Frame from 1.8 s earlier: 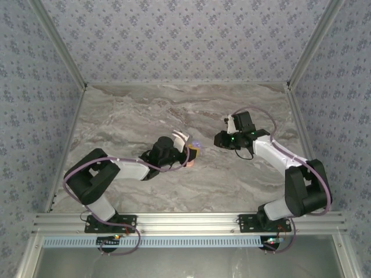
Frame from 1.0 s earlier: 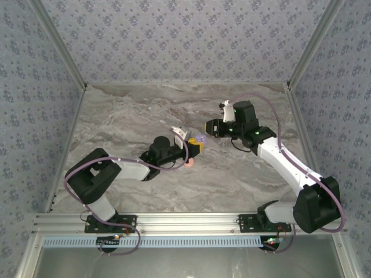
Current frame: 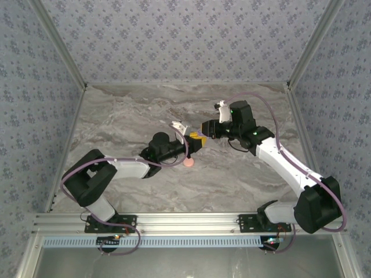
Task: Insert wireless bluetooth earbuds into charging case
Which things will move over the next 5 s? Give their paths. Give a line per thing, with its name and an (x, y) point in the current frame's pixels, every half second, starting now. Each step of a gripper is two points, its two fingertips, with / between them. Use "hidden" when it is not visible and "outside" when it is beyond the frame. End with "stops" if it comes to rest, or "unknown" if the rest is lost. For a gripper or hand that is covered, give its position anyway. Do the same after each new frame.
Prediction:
purple charging case: (201, 133) (201, 133) (201, 133) (201, 132) (200, 132) (198, 132) (195, 129) (192, 126) (189, 123) hidden (185, 115)
robot's left gripper: (203, 135)/(205, 137) (202, 134)/(204, 136) (201, 134)/(203, 136) (201, 134)/(203, 136) (200, 135)/(203, 137) (194, 130)/(196, 133) (196, 133)/(198, 136) (197, 134)/(199, 136) (192, 128)/(194, 130) (187, 114)/(189, 114) (186, 116)/(188, 115)
robot's right gripper: (201, 127)/(204, 127) (201, 128)/(204, 128) (201, 130)/(205, 129) (198, 129)/(203, 128) (196, 131)/(203, 129) (214, 125)/(218, 125) (205, 127)/(206, 127) (199, 128)/(200, 128) (207, 127)/(209, 127) (221, 129)/(224, 129) (223, 132)/(226, 132)

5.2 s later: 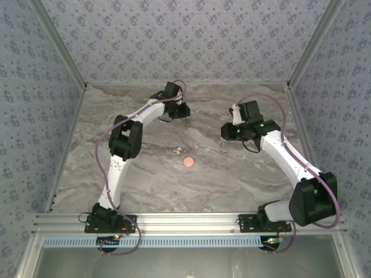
robot's left gripper: (186, 114)/(188, 114) (175, 115)/(186, 114) (169, 121)/(178, 121) (181, 145)/(185, 145) (183, 152)/(186, 153) (182, 158)/(185, 158) (180, 162)/(182, 162) (179, 164)/(182, 164) (170, 160)/(175, 160) (173, 159)/(180, 157) (177, 164)/(183, 162)
robot's right gripper: (223, 132)/(226, 133) (222, 134)/(226, 134) (213, 144)/(218, 144) (200, 158)/(203, 158) (197, 164)/(200, 164) (196, 166)/(199, 166) (196, 166)/(199, 166) (195, 160)/(198, 160) (199, 156)/(204, 156) (193, 155)/(197, 155) (192, 158)/(196, 159)

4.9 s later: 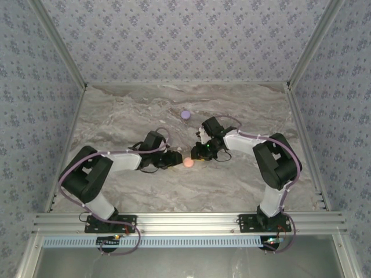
pink charging case: (188, 162) (188, 162) (188, 163) (188, 162) (189, 159) (189, 144) (188, 129) (188, 126) (187, 125) (187, 125) (186, 122)
robot's left gripper: (177, 163)/(183, 161) (180, 164)/(185, 162) (183, 163)/(188, 160) (186, 161)/(189, 159) (185, 158)/(188, 156) (182, 126)/(184, 126) (186, 122)/(187, 122) (185, 125)/(187, 126) (185, 126)/(187, 127) (183, 123)/(187, 125) (182, 122)/(185, 123)
robot's right gripper: (192, 158)/(196, 159) (192, 159)/(195, 160) (191, 160)/(194, 160) (192, 159)/(195, 160) (196, 154)/(200, 155) (203, 131)/(208, 132) (198, 126)/(203, 125) (193, 124)/(197, 123) (189, 128)/(192, 127) (189, 125)/(191, 125) (189, 120)/(190, 120)

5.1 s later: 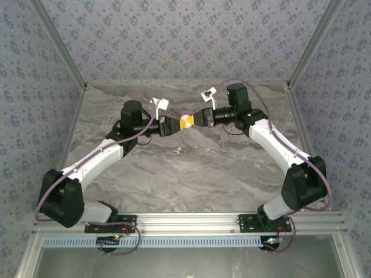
pink charging case: (186, 122) (186, 121) (188, 120) (188, 121) (189, 122) (189, 123) (189, 123) (189, 123) (189, 124) (187, 127) (186, 130)
robot's left gripper: (183, 122)/(185, 123) (184, 121)/(186, 122) (186, 121)/(187, 121) (187, 123)/(188, 123) (188, 124)/(188, 124) (188, 124)/(189, 124) (188, 124)/(189, 124) (188, 124)/(190, 124) (189, 123)/(190, 124) (186, 124)/(188, 125) (186, 128)/(187, 131)
robot's right gripper: (189, 120)/(190, 120) (188, 120)/(189, 119) (189, 119)/(191, 119) (192, 120)/(194, 119) (192, 121)/(194, 120) (192, 121)/(193, 120) (192, 121)/(194, 120) (192, 121)/(194, 120) (192, 121)/(193, 120) (194, 125)/(198, 122) (193, 132)/(197, 128)

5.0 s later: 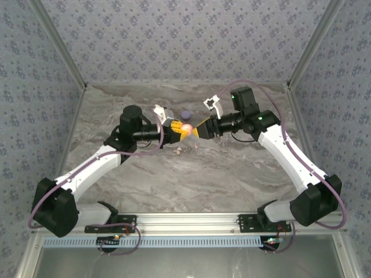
robot's right gripper: (193, 132)/(197, 128) (192, 132)/(196, 128) (194, 128)/(200, 124) (194, 127)/(201, 123) (199, 123)/(207, 120) (194, 127)/(200, 122) (190, 132)/(194, 128) (191, 131)/(192, 129) (191, 130)/(193, 129) (192, 130)/(193, 128) (193, 128)/(196, 125)

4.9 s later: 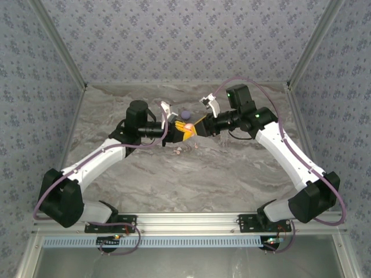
pink charging case: (190, 130) (189, 132) (189, 131) (189, 131) (189, 131) (189, 131) (188, 131) (188, 131) (188, 129) (183, 125) (177, 128)
robot's left gripper: (190, 130)/(191, 132) (189, 134)/(190, 136) (189, 133)/(190, 135) (189, 132)/(190, 135) (189, 132)/(190, 134) (189, 132)/(190, 135) (189, 130)/(190, 136) (190, 133)/(191, 135) (190, 133)/(190, 135) (184, 127)/(185, 129) (177, 131)/(179, 133)
robot's right gripper: (192, 129)/(195, 126) (192, 128)/(197, 124) (192, 128)/(198, 123) (191, 129)/(198, 124) (190, 133)/(193, 130) (191, 132)/(192, 131) (191, 132)/(192, 131) (191, 132)/(193, 130) (192, 128)/(197, 125) (197, 122)/(205, 118) (201, 132)/(207, 131)

